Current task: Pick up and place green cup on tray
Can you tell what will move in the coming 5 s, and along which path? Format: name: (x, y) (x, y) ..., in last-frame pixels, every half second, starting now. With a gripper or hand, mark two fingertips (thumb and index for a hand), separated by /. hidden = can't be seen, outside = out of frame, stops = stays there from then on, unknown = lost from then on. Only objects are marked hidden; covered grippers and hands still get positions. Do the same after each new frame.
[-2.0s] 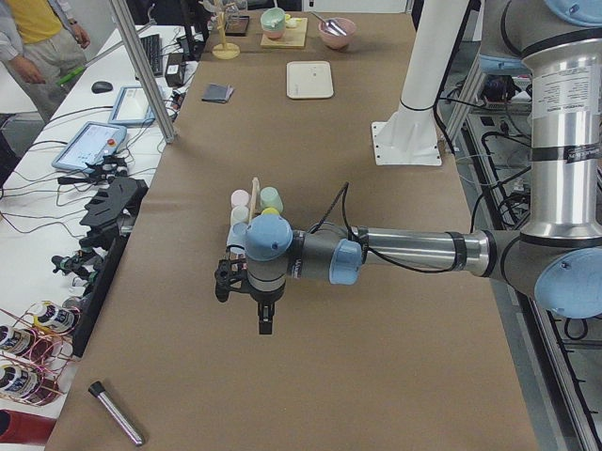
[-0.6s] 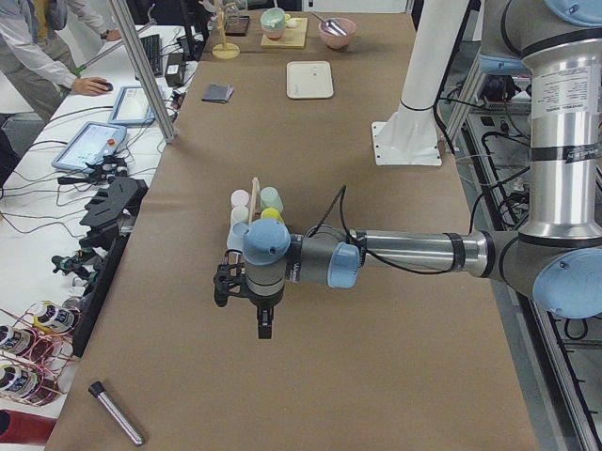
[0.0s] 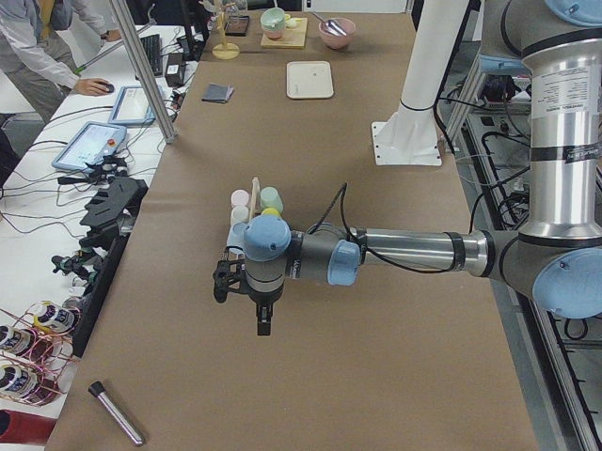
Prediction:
robot's left gripper: (264, 328)/(266, 294) (260, 312)/(260, 280) (254, 272)/(253, 242) (268, 226)/(267, 199) (286, 199)/(283, 174) (298, 182)/(294, 160) (312, 175)/(306, 155) (318, 178)/(312, 159) (320, 188)/(315, 170) (322, 197)/(320, 182) (318, 195)/(323, 184)
robot's right gripper: (311, 8)/outside (306, 15)/(306, 6) (302, 26)/(303, 19) (297, 35)/(297, 27) (298, 43)/(299, 35) (295, 51)/(297, 43) (295, 56)/(298, 48) (298, 59)/(300, 52) (301, 60)/(301, 56) (302, 63)/(303, 59) (304, 64)/(304, 60)

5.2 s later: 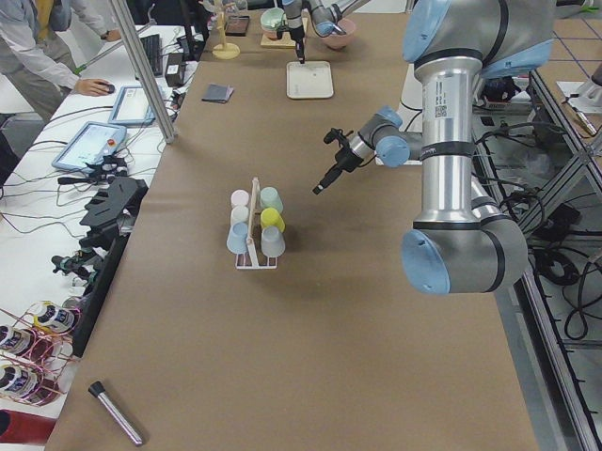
cream rectangular tray: (309, 80) (309, 80) (309, 80) (306, 79) (305, 80) (302, 81) (299, 81) (294, 85) (289, 94) (289, 105) (290, 116)
human hand on the left: (103, 85)/(111, 90) (103, 84)/(110, 90) (103, 83)/(109, 90) (103, 83)/(108, 90) (70, 61)/(74, 68) (58, 50)/(62, 58) (58, 47)/(61, 55) (58, 45)/(61, 53) outside outside outside
human hand on the right: (115, 36)/(122, 39) (115, 36)/(122, 39) (115, 36)/(122, 39) (115, 36)/(122, 39) (109, 24)/(117, 28) (105, 20)/(113, 25) (103, 21)/(111, 26) (98, 22)/(105, 27) (90, 22)/(95, 28) (87, 24)/(92, 31) (87, 28)/(92, 36)
robot's left gripper: (314, 193)/(321, 186) (303, 186)/(315, 194) (304, 160)/(319, 180) (303, 146)/(318, 168) (300, 153)/(312, 175) (299, 163)/(310, 184) (301, 183)/(311, 206) (305, 184)/(314, 207) (310, 195)/(319, 218) (313, 198)/(322, 222) (313, 200)/(322, 223)
robot's right gripper: (304, 64)/(305, 60) (304, 63)/(305, 62) (304, 63)/(305, 62) (304, 63)/(304, 62) (304, 62)/(304, 62) (302, 62)/(302, 62) (299, 61)/(299, 61) (291, 63)/(291, 63) (286, 74)/(287, 73) (292, 86)/(292, 85) (289, 96)/(289, 96)

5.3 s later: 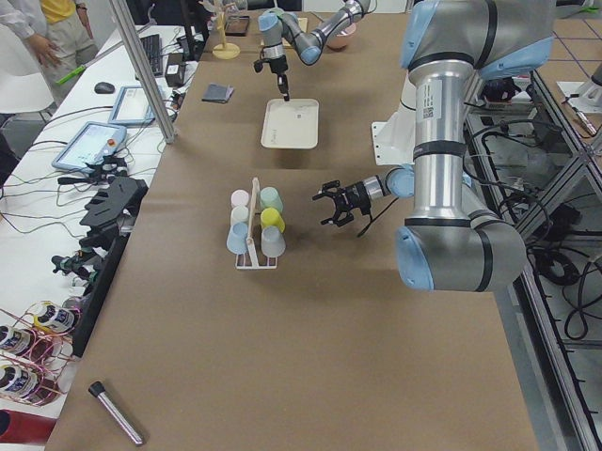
cream rectangular tray: (291, 123) (293, 129) (293, 132) (292, 138) (292, 140) (292, 144) stops
human hand on the left: (56, 47)/(59, 61) (18, 37)/(12, 47) (28, 32)/(30, 41) (26, 35)/(26, 44) outside outside outside (39, 20)/(45, 31) outside outside (43, 70)/(50, 81)
human hand on the right: (87, 31)/(91, 39) outside outside outside outside outside (51, 11)/(54, 18) (58, 15)/(63, 24) (73, 19)/(77, 27) (77, 26)/(82, 33) (76, 33)/(81, 41)
robot's left gripper: (313, 200)/(321, 223) (314, 197)/(320, 218) (311, 189)/(316, 210) (304, 189)/(308, 210) (296, 191)/(301, 212) (292, 190)/(296, 210) (289, 188)/(293, 209) (284, 187)/(288, 208) (281, 191)/(285, 211) (278, 192)/(283, 212) (276, 191)/(280, 212)
robot's right gripper: (288, 101)/(288, 101) (290, 106)/(290, 106) (290, 109)/(290, 108) (289, 114)/(289, 114) (289, 117)/(289, 117) (289, 117)/(289, 117) (288, 118)/(289, 114) (280, 108)/(282, 102) (276, 85)/(278, 81) (278, 69)/(280, 64) (282, 47)/(282, 42)

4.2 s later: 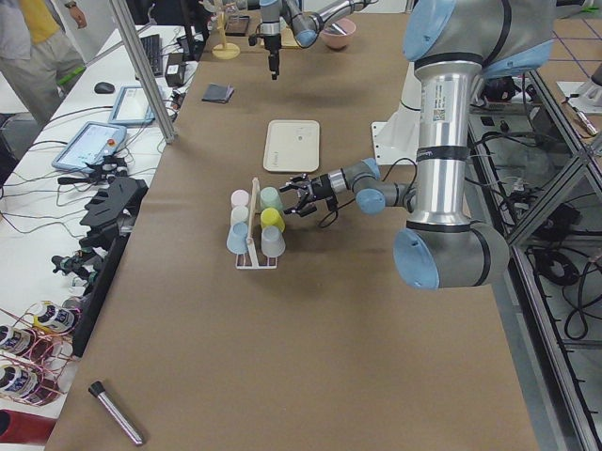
human hand on the left: outside outside (43, 70)/(50, 81) (41, 68)/(47, 78) (38, 66)/(43, 76) (33, 64)/(39, 73) (27, 62)/(34, 70) (34, 62)/(40, 70) (37, 64)/(43, 73) (30, 69)/(36, 78) (26, 72)/(31, 82)
human hand on the right: (78, 21)/(82, 28) (77, 28)/(81, 36) (75, 36)/(81, 43) (75, 34)/(80, 42) (74, 33)/(79, 41) (75, 33)/(80, 40) (75, 32)/(81, 39) (74, 37)/(80, 44) (73, 42)/(79, 49) stops
robot's left gripper: (280, 192)/(285, 212) (277, 192)/(282, 212) (275, 189)/(279, 209) (273, 193)/(277, 213) (272, 195)/(275, 215) (272, 193)/(275, 213) (272, 193)/(274, 212) (271, 193)/(273, 211) (271, 194)/(272, 210) (270, 193)/(272, 209) (270, 189)/(272, 205)
robot's right gripper: (276, 80)/(278, 76) (280, 61)/(282, 57) (284, 42)/(283, 37) (282, 32)/(284, 25) (286, 26)/(288, 18) (294, 21)/(295, 11) (298, 16)/(298, 7) (300, 14)/(300, 6) (301, 13)/(301, 5) stops

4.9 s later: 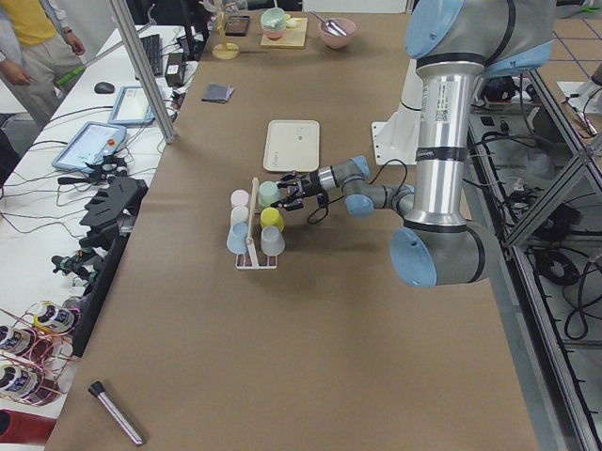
pale green cup: (269, 195) (270, 191) (271, 188) (272, 180) (273, 169) (274, 159) (274, 150) (277, 142) (280, 134) (283, 126) (283, 122)
green-handled reacher stick: (105, 53) (105, 53) (105, 53) (105, 53) (105, 53) (105, 53) (107, 49) (104, 43) (100, 38) (101, 48) (102, 51)
human hand on the left: (25, 72)/(31, 82) (27, 72)/(33, 81) (28, 72)/(34, 81) (38, 72)/(44, 81) (52, 72)/(57, 80) (65, 71)/(70, 80) (72, 66)/(77, 73) (67, 63)/(70, 71) (60, 59)/(63, 69) (65, 74)/(68, 83) (68, 79)/(71, 89)
human hand on the right: (73, 47)/(79, 54) (73, 44)/(78, 52) (72, 41)/(77, 49) (76, 36)/(81, 43) (81, 30)/(87, 37) (87, 24)/(92, 30) (92, 21)/(97, 28) (97, 26)/(103, 32) (101, 31)/(110, 36) (98, 40)/(108, 46) (95, 44)/(103, 51)
robot's left gripper: (270, 190)/(272, 206) (271, 185)/(272, 201) (273, 183)/(274, 200) (274, 180)/(275, 197) (275, 172)/(276, 188) (275, 155)/(276, 172) (274, 142)/(276, 161) (274, 135)/(278, 154) (278, 123)/(286, 137) (282, 116)/(291, 126) (281, 111)/(290, 122)

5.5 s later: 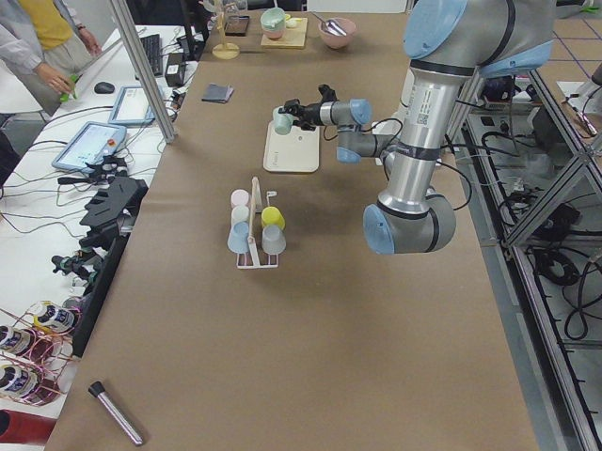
pale green cup: (282, 120) (281, 123) (280, 126) (279, 130) (280, 141) (282, 145) (285, 139) stops
human hand on the left: (70, 81)/(73, 91) (70, 81)/(72, 91) (70, 81)/(70, 92) (70, 82)/(69, 92) (70, 82)/(69, 92) (71, 82)/(70, 92) outside outside (79, 69)/(83, 77) (82, 66)/(87, 76) (83, 66)/(89, 76)
human hand on the right: (91, 48)/(97, 55) (92, 46)/(97, 54) (93, 45)/(98, 53) (93, 43)/(98, 51) (96, 41)/(103, 48) stops
robot's left gripper: (280, 112)/(289, 123) (280, 113)/(289, 123) (278, 115)/(288, 122) (274, 125)/(284, 127) (272, 140)/(281, 137) (279, 146)/(286, 141) (283, 141)/(290, 135) (285, 135)/(292, 129) (285, 140)/(293, 134) (284, 140)/(291, 134) (283, 135)/(290, 129)

